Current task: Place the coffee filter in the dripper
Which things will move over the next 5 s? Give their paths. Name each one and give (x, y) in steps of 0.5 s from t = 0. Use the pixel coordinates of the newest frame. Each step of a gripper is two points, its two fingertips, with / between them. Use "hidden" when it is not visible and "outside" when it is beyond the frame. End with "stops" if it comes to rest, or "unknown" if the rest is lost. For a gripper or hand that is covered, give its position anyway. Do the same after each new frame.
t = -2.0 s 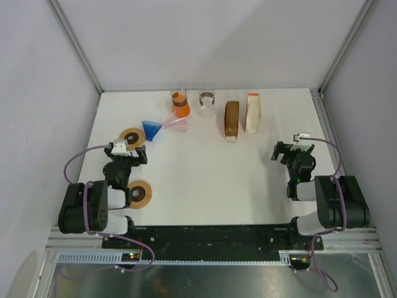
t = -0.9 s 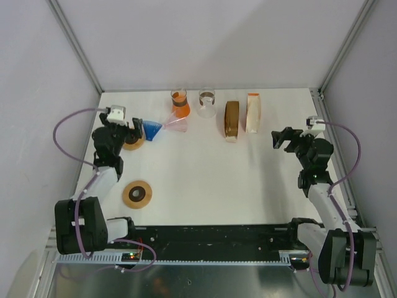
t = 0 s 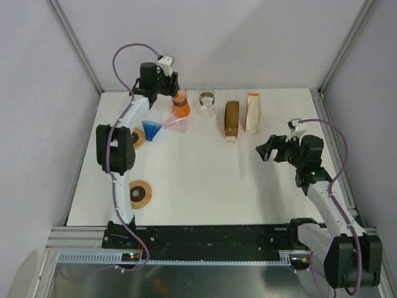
orange glass carafe: (180, 104) (180, 104) (179, 106) (176, 95) (175, 93) (187, 153) (189, 158) stops
robot's left gripper: (169, 85)/(179, 88) (171, 88)/(178, 90) (173, 94)/(174, 95) (170, 83)/(170, 83) (166, 80)/(166, 80) (182, 139)/(182, 139) (186, 148)/(186, 148) (184, 147)/(184, 147) (176, 123)/(190, 129) (124, 118)/(140, 117) (123, 137)/(131, 136)
robot's right gripper: (257, 147)/(274, 145) (257, 149)/(274, 146) (257, 149)/(274, 146) (257, 149)/(274, 146) (256, 149)/(273, 146) (237, 157)/(254, 151) (231, 161)/(248, 153) (229, 163)/(245, 155) (229, 163)/(245, 154) (231, 161)/(247, 152) (237, 161)/(255, 153)

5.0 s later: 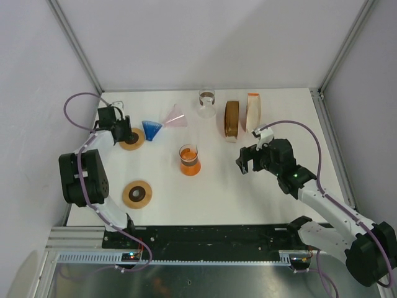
wooden ring holder: (131, 138) (131, 138) (131, 138) (129, 137) (121, 134) (137, 137) (162, 144) (188, 151) stops
robot's left gripper: (122, 137)/(131, 136) (124, 134)/(130, 134) (125, 138)/(130, 137) (126, 136)/(126, 136) (115, 132)/(115, 132) (146, 128)/(146, 128) (186, 141)/(186, 141) (186, 145)/(186, 145) (187, 145)/(187, 145) (185, 139)/(191, 147) (158, 105)/(175, 114)

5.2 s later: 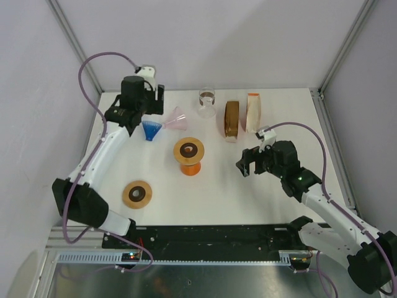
blue cone dripper: (151, 129) (151, 129) (151, 129) (151, 133) (149, 140) (148, 146) (149, 151) (149, 156) (147, 157) (147, 131) (158, 130)
robot's left gripper: (144, 101)/(162, 104) (131, 111)/(145, 107) (139, 116)/(151, 112) (141, 123)/(151, 120) (144, 130)/(148, 130) (142, 135)/(146, 136) (144, 140)/(147, 141) (145, 146)/(147, 147) (147, 147)/(147, 147) (144, 119)/(144, 119) (150, 109)/(150, 109)
robot's right gripper: (237, 163)/(254, 156) (236, 165)/(254, 157) (236, 166)/(253, 158) (236, 165)/(253, 157) (236, 165)/(254, 157) (236, 165)/(254, 157) (237, 165)/(254, 157) (237, 166)/(255, 158) (237, 166)/(255, 158) (236, 159)/(254, 151) (206, 136)/(225, 126)

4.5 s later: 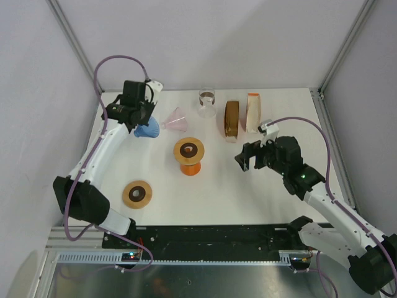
blue cone dripper: (147, 128) (159, 130) (170, 131) (180, 134) (185, 137) stops
robot's left gripper: (144, 117)/(144, 117) (151, 109)/(151, 109) (170, 117)/(170, 117) (177, 124)/(177, 124) (180, 130)/(180, 130) (180, 129)/(180, 129) (181, 131)/(181, 131) stops
robot's right gripper: (235, 157)/(254, 149) (202, 135)/(222, 126) (179, 131)/(198, 121) (189, 130)/(197, 127) (193, 131)/(193, 131) (193, 130)/(193, 130) (193, 133)/(193, 133) stops

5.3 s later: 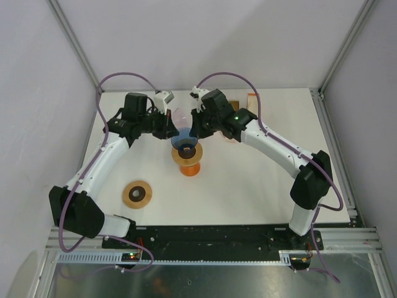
robot's left gripper: (179, 134)/(179, 134) (181, 134)/(181, 134) (180, 136)/(180, 136) (180, 140)/(182, 141) (177, 132)/(184, 135) (175, 125)/(185, 130) (152, 119)/(166, 122) (138, 127)/(153, 129) (137, 127)/(151, 128) stops
robot's right gripper: (192, 135)/(192, 135) (193, 135)/(193, 135) (192, 137)/(192, 137) (191, 136)/(191, 136) (190, 137)/(195, 135) (185, 128)/(195, 123) (212, 89)/(228, 88) (213, 88)/(225, 88) (213, 92)/(221, 91) (214, 93)/(215, 93) (212, 94)/(212, 94)

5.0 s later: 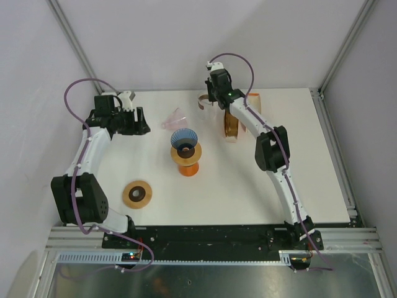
clear glass carafe: (206, 106) (200, 102) (203, 94) (219, 117) (230, 150) (226, 164) (224, 171) stops
wooden ring holder: (137, 194) (137, 194) (137, 194) (137, 194) (137, 194) (137, 194) (137, 194) (137, 194) (137, 192) (136, 185) (136, 178)
robot's left gripper: (136, 129)/(149, 130) (133, 127)/(147, 128) (129, 136)/(143, 139) (125, 156)/(138, 162) (128, 175)/(137, 181) (132, 178)/(139, 185) (134, 181)/(139, 189) (132, 183)/(136, 191) (132, 184)/(136, 190) (136, 186)/(136, 186) (137, 182)/(137, 182)
robot's right gripper: (212, 94)/(212, 94) (207, 89)/(207, 89) (209, 81)/(209, 81) (228, 100)/(228, 100) (237, 143)/(237, 143) (232, 156)/(232, 156) (229, 156)/(229, 156) (225, 157)/(229, 154) (225, 153)/(230, 149) (227, 150)/(234, 145) (229, 149)/(237, 144)

